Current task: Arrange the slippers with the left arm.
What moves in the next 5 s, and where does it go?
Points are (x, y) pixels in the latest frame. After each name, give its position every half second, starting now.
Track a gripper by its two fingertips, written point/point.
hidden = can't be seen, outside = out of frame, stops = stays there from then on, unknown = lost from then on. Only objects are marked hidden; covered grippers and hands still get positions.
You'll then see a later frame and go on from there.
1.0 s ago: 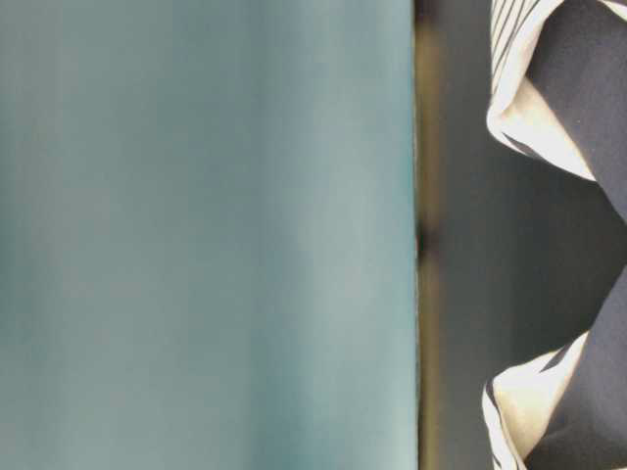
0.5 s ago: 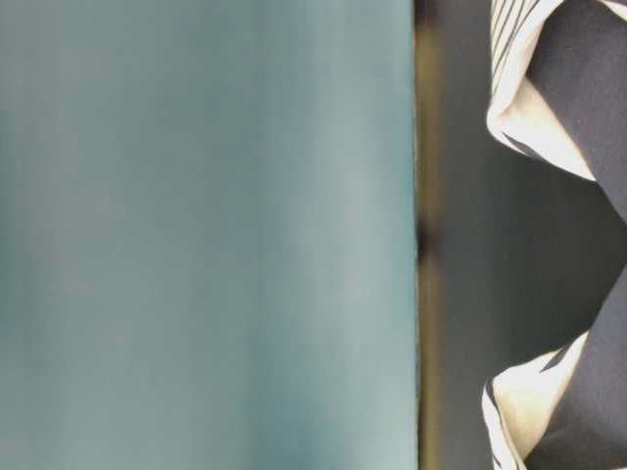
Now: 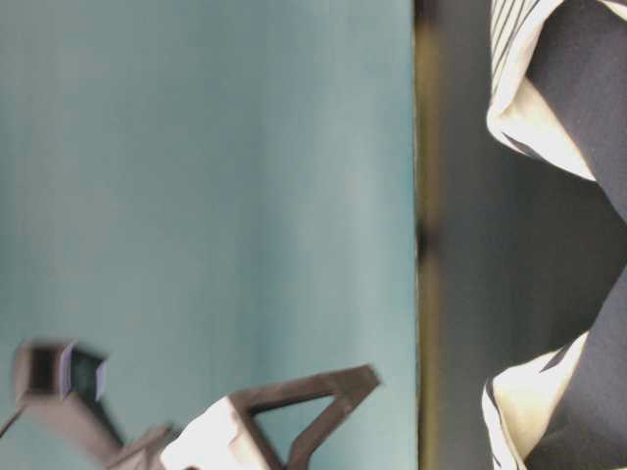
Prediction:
navy slipper with striped strap: (570, 401) (570, 401) (570, 401) (573, 400) (541, 397) (465, 364) (507, 360) (549, 357) (557, 349) (554, 340) (553, 332)
black two-finger gripper: (377, 375)/(345, 467) (452, 412)/(428, 448) (512, 423)/(490, 458) (561, 452)/(547, 462) (502, 415)/(493, 418) (438, 344)/(431, 342) (467, 338)/(460, 337) (497, 333)/(489, 333) (481, 285)/(455, 274) (452, 224)/(401, 198) (454, 149)/(381, 115)

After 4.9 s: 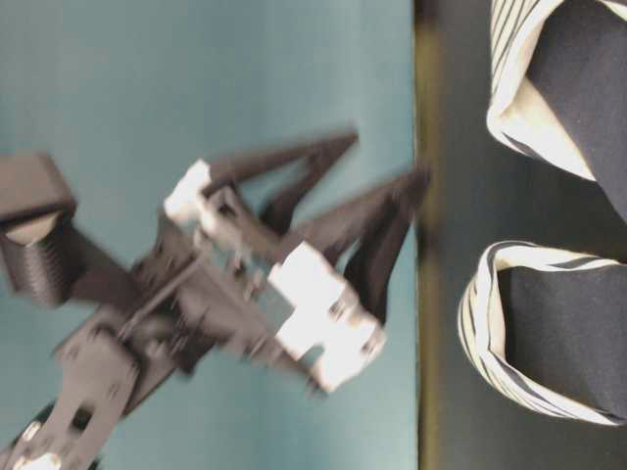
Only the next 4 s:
navy slipper with striped strap: (566, 88) (567, 87) (557, 84) (504, 90) (475, 134) (493, 157) (553, 153) stops
black two-finger gripper: (428, 172)/(357, 135) (554, 55)/(484, 35) (524, 39)/(508, 33) (465, 52)/(457, 48) (442, 125)/(435, 121) (456, 169)/(449, 166) (503, 162)/(492, 160) (500, 154)/(485, 150) (498, 145)/(477, 140)

